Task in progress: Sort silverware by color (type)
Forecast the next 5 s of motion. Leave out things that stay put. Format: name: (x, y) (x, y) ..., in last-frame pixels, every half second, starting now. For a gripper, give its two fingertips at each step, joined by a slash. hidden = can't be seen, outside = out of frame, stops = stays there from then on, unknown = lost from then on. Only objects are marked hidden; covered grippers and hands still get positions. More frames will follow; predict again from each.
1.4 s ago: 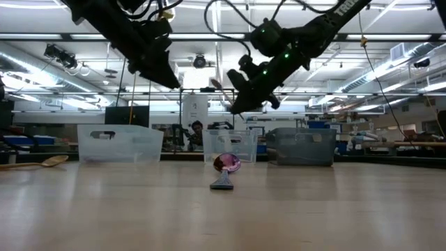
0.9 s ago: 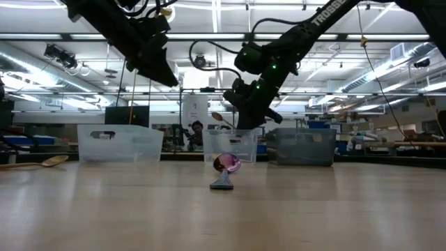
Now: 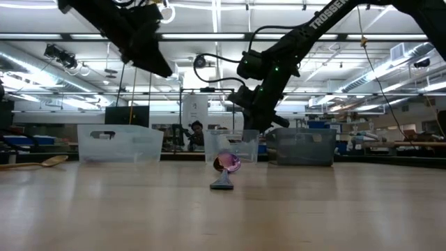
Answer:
wooden spoon: (29, 164) (29, 164) (29, 164) (29, 164) (29, 164) (31, 164) (54, 155) (114, 119) (167, 70) (190, 25) (196, 23)
robot's left gripper: (168, 75)/(172, 74) (153, 75)/(157, 73) (108, 102)/(114, 100) (86, 128)/(91, 129) (47, 151)/(53, 153) (14, 167)/(20, 168) (30, 163)/(30, 163) (128, 118)/(128, 118) (175, 62)/(175, 62) (190, 23)/(190, 22) (197, 16)/(197, 16)
robot's right gripper: (243, 140)/(246, 141) (235, 123)/(239, 125) (225, 96)/(229, 97) (219, 98)/(222, 99) (219, 102)/(221, 104) (214, 96)/(216, 97) (213, 95)/(215, 97) (210, 90)/(213, 91) (197, 64)/(206, 66) (186, 34)/(196, 38) (191, 38)/(196, 40)

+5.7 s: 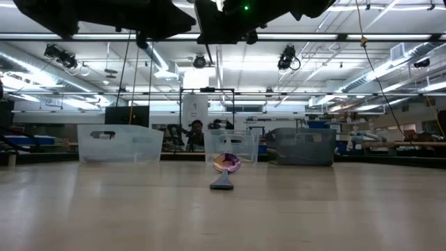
wooden spoon: (203, 29) (206, 49) (219, 78) (228, 100) (231, 123) (235, 136) (239, 149) (241, 155) stops
clear plastic bin: (231, 146) (231, 146) (231, 146) (231, 146) (232, 146) (236, 146) (239, 146) stops
robot's left gripper: (192, 27)/(195, 22) (174, 36)/(178, 32) (156, 52)/(159, 48) (156, 57)/(159, 55) (156, 57)/(159, 55) (156, 57)/(159, 55) (157, 58)/(159, 55) (156, 59)/(159, 57) (156, 60)/(158, 57) (158, 55)/(161, 53) (162, 48)/(164, 45)
robot's right gripper: (199, 42)/(201, 42) (206, 64)/(208, 65) (220, 91)/(221, 92) (229, 106)/(230, 107) (234, 136)/(235, 136) (238, 151)/(240, 151) (236, 150)/(239, 151) (228, 137)/(233, 139) (217, 116)/(223, 118) (205, 93)/(212, 96) (203, 50)/(211, 56)

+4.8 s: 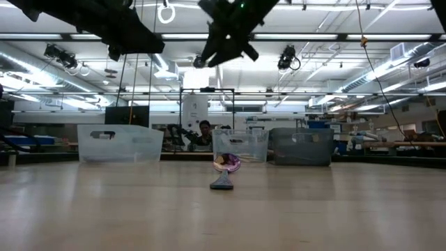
iridescent purple metal spoon: (225, 172) (225, 172) (225, 172) (225, 172) (225, 172) (225, 172) (230, 172) (234, 172) (239, 156) (246, 117) (255, 88)
robot's left gripper: (162, 50)/(164, 47) (162, 40)/(161, 36) (151, 33)/(149, 27) (146, 61)/(146, 57) (144, 63)/(144, 59) (143, 65)/(143, 61) stops
robot's right gripper: (202, 63)/(209, 68) (198, 28)/(206, 37) (205, 26)/(217, 38) (208, 18)/(220, 31) (193, 57)/(207, 68) (207, 136)/(227, 142) (216, 161)/(239, 165) (223, 173)/(234, 174) (229, 174)/(230, 174) (241, 132)/(242, 132) (245, 76)/(245, 76)

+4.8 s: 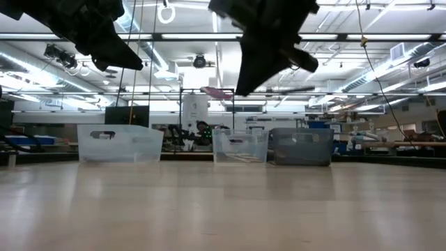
iridescent purple metal spoon: (249, 93) (262, 82) (275, 71) (285, 76) (292, 88) (295, 93) (296, 96) (298, 108) (300, 126) (301, 141) (301, 148)
robot's right gripper: (243, 97)/(243, 97) (250, 53)/(250, 53) (269, 62)/(269, 62) (282, 81)/(282, 81) (288, 91)/(288, 91) (293, 97)/(293, 97) (294, 99)/(294, 99) (293, 105)/(293, 105) (293, 126)/(293, 126) (293, 137)/(293, 137) (294, 147)/(294, 147)

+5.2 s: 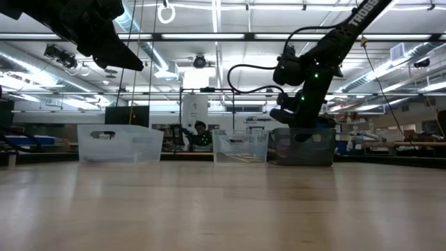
iridescent purple metal spoon: (302, 149) (304, 154) (305, 158) stops
robot's left gripper: (142, 68)/(142, 65) (142, 68)/(142, 65) (143, 66)/(143, 64) (141, 52)/(139, 49) (132, 46)/(131, 42) (125, 38)/(123, 33) (113, 22)/(110, 16) (109, 19)/(105, 13) (115, 38)/(112, 32) (116, 46)/(114, 40) (116, 58)/(113, 53)
robot's right gripper: (292, 149)/(293, 149) (294, 153)/(296, 153) (290, 153)/(297, 154) (288, 140)/(295, 141) (292, 97)/(298, 99) (303, 57)/(307, 61) (319, 33)/(322, 39) (338, 17)/(338, 27) (351, 18)/(349, 28) (344, 33)/(341, 43) (340, 48)/(337, 57)

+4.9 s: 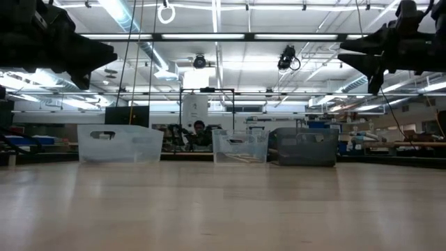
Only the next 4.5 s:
robot's right gripper: (339, 48)/(337, 58) (338, 75)/(337, 83) stops

